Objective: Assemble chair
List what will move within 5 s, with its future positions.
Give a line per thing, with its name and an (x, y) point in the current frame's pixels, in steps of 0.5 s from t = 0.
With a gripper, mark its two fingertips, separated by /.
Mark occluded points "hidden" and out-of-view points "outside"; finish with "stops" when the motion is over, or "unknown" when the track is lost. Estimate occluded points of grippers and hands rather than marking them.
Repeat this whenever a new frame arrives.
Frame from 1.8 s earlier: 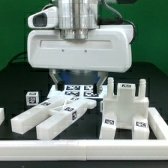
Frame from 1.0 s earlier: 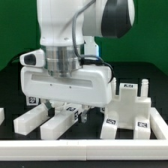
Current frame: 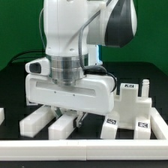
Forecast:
white chair backrest: (63, 115) (55, 96) (80, 71) (99, 66) (113, 68) (126, 70) (132, 72) (132, 75) (131, 78) (130, 81) (130, 88)
gripper: (61, 123)/(76, 127) (52, 107)/(64, 109) (84, 75)/(96, 76) (101, 74)/(114, 75) (127, 74)/(141, 75) (136, 75)/(150, 76) (142, 77)/(156, 78) (141, 78)/(155, 78) (139, 78)/(153, 79) (139, 86)/(152, 87) (143, 92)/(158, 93)

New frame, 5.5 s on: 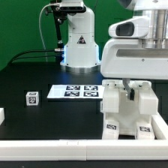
white chair backrest: (130, 95) (129, 93) (128, 90) (128, 89) (128, 89) (127, 91) (128, 94) stops
white chair seat with legs: (128, 115) (127, 111) (126, 107) (126, 105) (127, 105) (126, 109) (127, 113) stops
gripper: (135, 100)/outside (137, 91)/outside (133, 63)/(166, 63) (129, 60)/(161, 59) (119, 71)/(150, 71) (116, 83)/(147, 84) (120, 93)/(153, 94) (121, 83)/(156, 84) (101, 72)/(134, 73) (77, 71)/(103, 73) (84, 79)/(103, 82)

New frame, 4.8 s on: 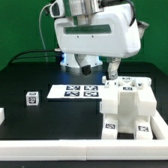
white chair backrest: (128, 94) (128, 94) (128, 94) (128, 94) (128, 94) (128, 94) (130, 94) (132, 95) stops
gripper: (89, 75)/(111, 78) (76, 85)/(90, 88) (70, 89)/(79, 93) (66, 93)/(73, 100) (88, 101)/(92, 110) (94, 104)/(97, 114) (101, 105)/(105, 116) (100, 106)/(104, 116) (102, 110)/(102, 112) (92, 111)/(92, 111) (97, 107)/(96, 111)

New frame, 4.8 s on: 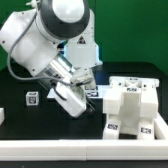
white tagged cube nut: hidden hidden hidden hidden hidden hidden (94, 104) (83, 104) (70, 98) (68, 95) (66, 92)
gripper: (92, 110)/(92, 111) (99, 103)/(97, 113) (101, 102)/(97, 113) (102, 101)/(99, 114) (116, 101)/(114, 114) (115, 104)/(115, 111) (101, 104)/(100, 109) (90, 104)/(89, 109) (72, 91)/(71, 94) (73, 94)/(74, 97) (68, 98)/(72, 99)

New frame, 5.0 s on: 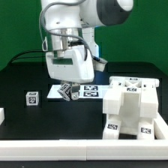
white tagged cube nut: (66, 92) (79, 90) (82, 84) (60, 90) (39, 95) (49, 105) (53, 110) (54, 111) (56, 112) (57, 112) (57, 112)
gripper: (68, 98)/(72, 99) (77, 97)/(86, 98) (80, 92)/(89, 92) (48, 93)/(59, 94) (38, 99)/(48, 100) (47, 111)/(57, 112) (47, 112)/(65, 113) (52, 109)/(75, 108) (50, 105)/(76, 100) (48, 108)/(75, 102) (43, 110)/(70, 103)

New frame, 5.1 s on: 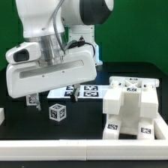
white tagged cube nut: (57, 112) (57, 112) (57, 110) (55, 105) (57, 109) (57, 109) (57, 109) hidden hidden hidden (66, 83)
gripper: (43, 110)/(70, 103) (47, 117)/(69, 109) (51, 116)/(63, 111) (49, 106)/(59, 105) (53, 109)/(62, 109) (46, 104)/(67, 104) (45, 109)/(65, 110) (42, 108)/(61, 110) (46, 106)/(66, 110) (52, 108)/(60, 109) (60, 87)/(70, 86)

